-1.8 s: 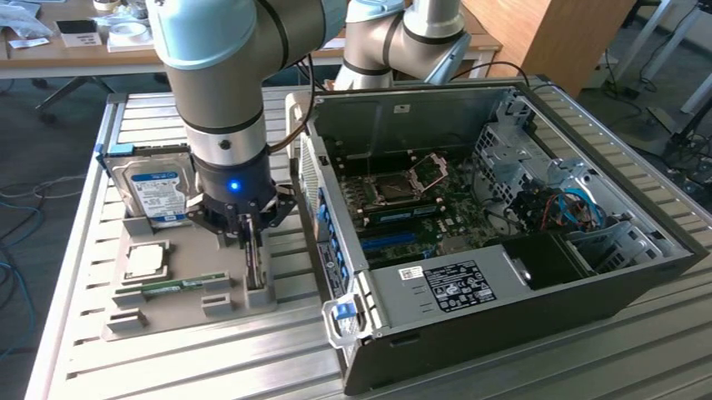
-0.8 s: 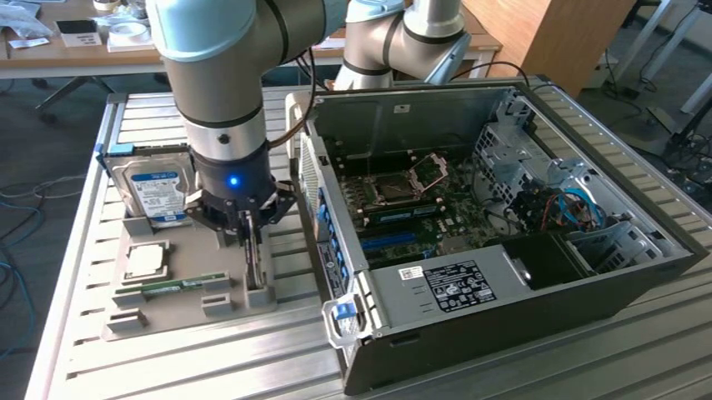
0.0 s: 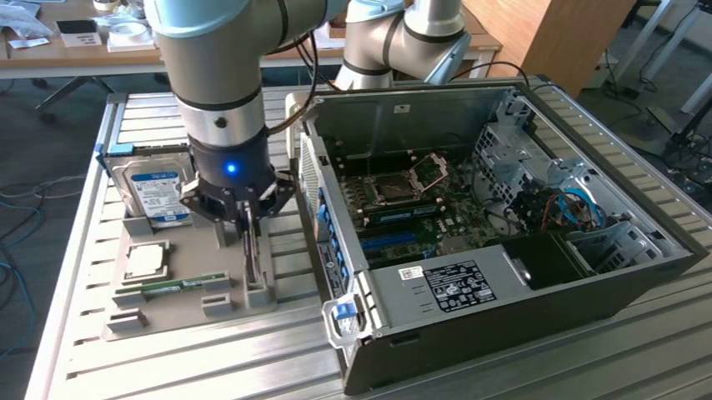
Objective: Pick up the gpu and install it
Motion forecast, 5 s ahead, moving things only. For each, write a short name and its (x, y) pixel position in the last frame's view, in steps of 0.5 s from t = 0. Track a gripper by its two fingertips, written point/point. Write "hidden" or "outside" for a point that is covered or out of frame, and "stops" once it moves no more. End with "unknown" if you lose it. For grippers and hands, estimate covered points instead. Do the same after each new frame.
graphics card: (250, 238) (247, 218) (244, 201) (243, 191) (241, 181) (239, 170) (236, 159) (234, 151) (234, 147) stops
gripper: (257, 230)/(244, 231) (254, 214)/(241, 216) (251, 193)/(237, 194) (249, 182)/(235, 183) (248, 172)/(233, 173) (246, 162)/(231, 164) (245, 152)/(229, 154) (243, 144)/(227, 145) stops

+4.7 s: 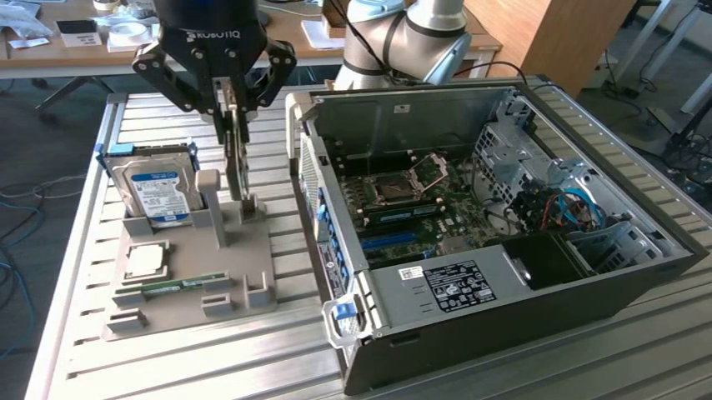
graphics card: (234, 144) (239, 144) (246, 142) (259, 140) (271, 138) (285, 136) (300, 135) (315, 133) (330, 132) (343, 130) (356, 130)
gripper: (243, 139)/(226, 140) (246, 138)/(230, 139) (255, 137)/(239, 138) (266, 135)/(250, 136) (278, 132)/(262, 134) (291, 131)/(276, 132) (305, 129)/(289, 130) (320, 127)/(305, 128) (335, 125)/(321, 126) (348, 123)/(334, 124) (359, 122)/(345, 123)

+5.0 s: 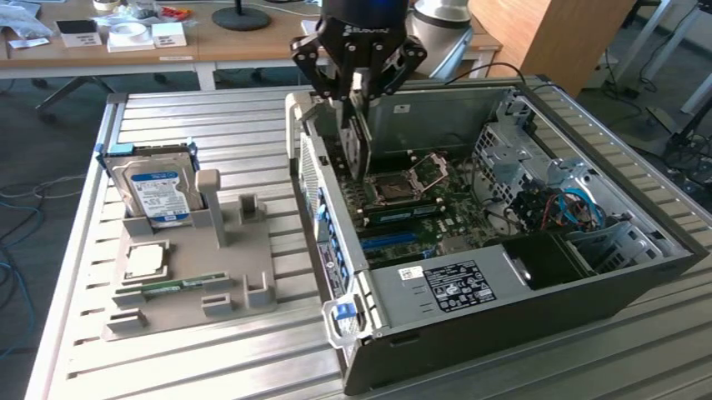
graphics card: (356, 130) (366, 129) (375, 128) (384, 128) (395, 126) (407, 125) (422, 123) (437, 121) (446, 121) (454, 120) (462, 120)
gripper: (359, 122)/(345, 123) (369, 122)/(355, 122) (378, 121)/(364, 122) (387, 120)/(373, 121) (397, 119)/(384, 120) (411, 118)/(398, 119) (426, 116)/(413, 117) (440, 115)/(428, 116) (453, 114)/(441, 115) (465, 113)/(453, 114) (475, 112)/(463, 113)

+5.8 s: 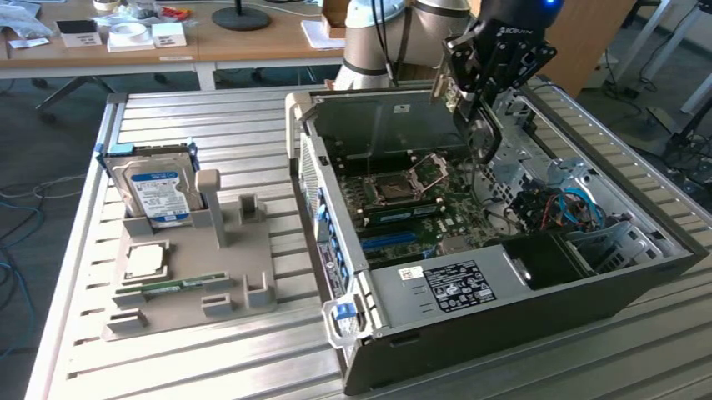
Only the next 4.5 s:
gripper: (478, 112)/(466, 112) (479, 112)/(468, 112) (482, 111)/(470, 112) (484, 111)/(472, 112) (484, 111)/(473, 112) (485, 111)/(474, 112) (486, 111)/(475, 112) (486, 111)/(475, 112) (488, 111)/(476, 112) (496, 110)/(485, 111)

